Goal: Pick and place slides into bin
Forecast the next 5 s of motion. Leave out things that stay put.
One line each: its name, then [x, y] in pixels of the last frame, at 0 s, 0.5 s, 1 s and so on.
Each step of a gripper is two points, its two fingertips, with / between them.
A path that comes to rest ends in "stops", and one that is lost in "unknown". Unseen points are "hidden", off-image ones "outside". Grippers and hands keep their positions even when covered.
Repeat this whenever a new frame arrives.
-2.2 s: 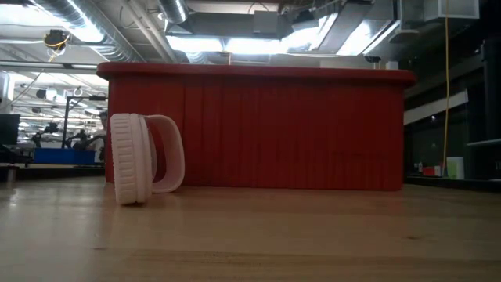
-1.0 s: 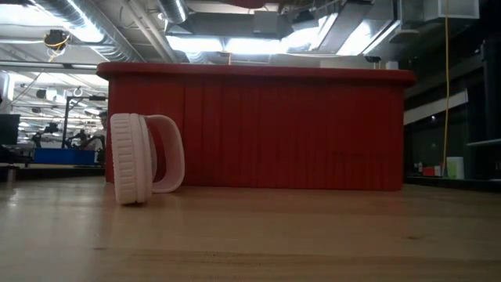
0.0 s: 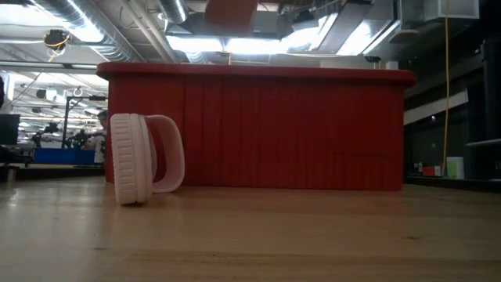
pink slide sandal: [231, 9] [250, 19] [268, 36] [272, 64] hidden hidden hidden hidden hidden hidden hidden
left gripper: outside outside [266, 32]/[262, 33] [265, 60]/[262, 61] [244, 86]/[241, 87] [219, 104]/[216, 105] [207, 121]/[204, 121] [205, 130]/[201, 130] [204, 138]/[201, 138] [204, 142]/[200, 142] [204, 142]/[200, 142]
right gripper: outside outside outside [323, 19]/[325, 22] [331, 30]/[334, 34] [329, 30]/[332, 33] [331, 39]/[333, 42] [331, 40]/[333, 43] [330, 38]/[333, 41] [327, 39]/[330, 42] [323, 42]/[325, 45]

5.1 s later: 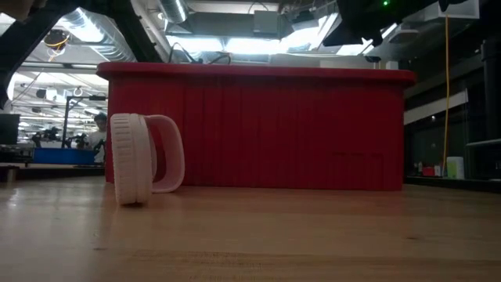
left gripper: [204, 143]/[200, 143] [197, 154]/[194, 153] [197, 154]/[194, 153] [202, 148]/[198, 147] [208, 139]/[204, 139] [212, 137]/[207, 137] [213, 137]/[209, 137] [211, 141]/[206, 141] [210, 143]/[205, 143] [209, 144]/[204, 144] [204, 150]/[199, 150]

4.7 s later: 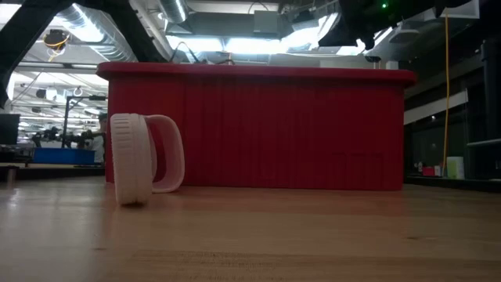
left gripper: [208, 144]/[204, 144] [202, 152]/[198, 152] [200, 154]/[196, 154] [200, 154]/[196, 154] [201, 153]/[196, 153] [204, 149]/[199, 149] [212, 132]/[208, 132] [226, 97]/[221, 98] [223, 55]/[212, 58] [215, 27]/[197, 31] outside
right gripper: [318, 43]/[320, 46] [319, 45]/[321, 48] [319, 45]/[321, 48] [319, 45]/[321, 48] [319, 45]/[321, 48] [319, 45]/[321, 48] [318, 45]/[320, 48] [317, 44]/[319, 47] [315, 39]/[317, 43] [313, 24]/[315, 27] [312, 2]/[315, 5]

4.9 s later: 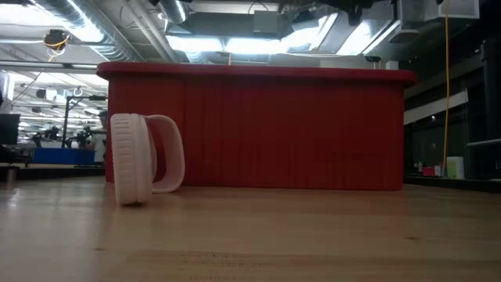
pink slide sandal: [144, 157] [144, 157] [144, 157] [144, 157] [144, 157] [144, 157] [144, 157] [144, 157] [144, 157] [144, 157] [133, 156]
left gripper: outside outside outside [243, 16]/[239, 18] [235, 25]/[231, 28] [230, 27]/[227, 29] [210, 44]/[207, 45] [185, 76]/[183, 75] [175, 91]/[174, 90] [182, 92]/[179, 92] [172, 125]/[171, 125]
right gripper: [312, 2]/[315, 5] outside outside [320, 6]/[322, 9] [322, 9]/[324, 12] [322, 9]/[324, 12] [322, 9]/[324, 12] [322, 10]/[324, 13] [322, 11]/[324, 14] [323, 12]/[325, 15] [324, 16]/[327, 19]

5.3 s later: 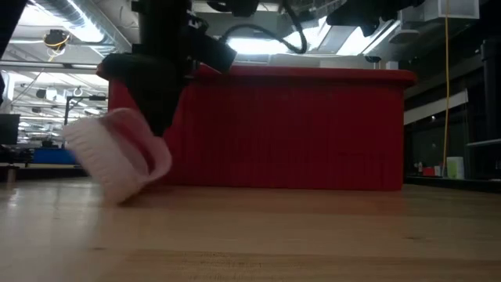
pink slide sandal: [117, 154] [63, 172] [63, 172] [63, 172] [63, 172] [63, 172] [64, 172] [65, 172] [73, 152] [85, 119] [111, 85]
left gripper: [160, 136]/[157, 136] [128, 128]/[139, 121] [115, 123]/[123, 118] [102, 117]/[107, 116] [97, 114]/[101, 113] [99, 112]/[103, 110] [98, 124]/[101, 122] [96, 139]/[99, 139] [101, 130]/[104, 130] [110, 104]/[113, 106] [116, 89]/[119, 91]

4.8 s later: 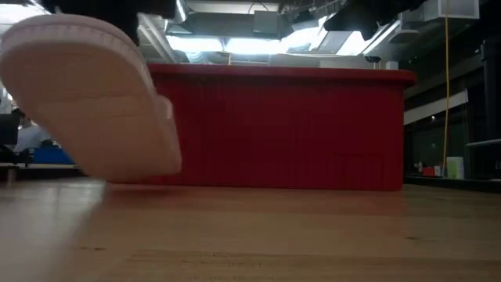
pink slide sandal: [92, 99] [139, 65] [185, 31] [207, 8] [194, 5] [197, 14] [213, 27] hidden hidden hidden hidden
left gripper: [116, 89]/[119, 91] outside outside outside outside outside [212, 17]/[209, 19] [209, 53]/[206, 54] [206, 90]/[203, 90] [203, 103]/[200, 103] [200, 111]/[197, 111]
right gripper: [323, 26]/[326, 29] [323, 26]/[326, 29] [323, 26]/[326, 29] [323, 25]/[325, 28] [319, 16]/[321, 19] [307, 8]/[310, 11] [290, 20]/[293, 23] [274, 24]/[277, 27] [258, 27]/[261, 31] [257, 34]/[260, 38] [260, 42]/[263, 45]

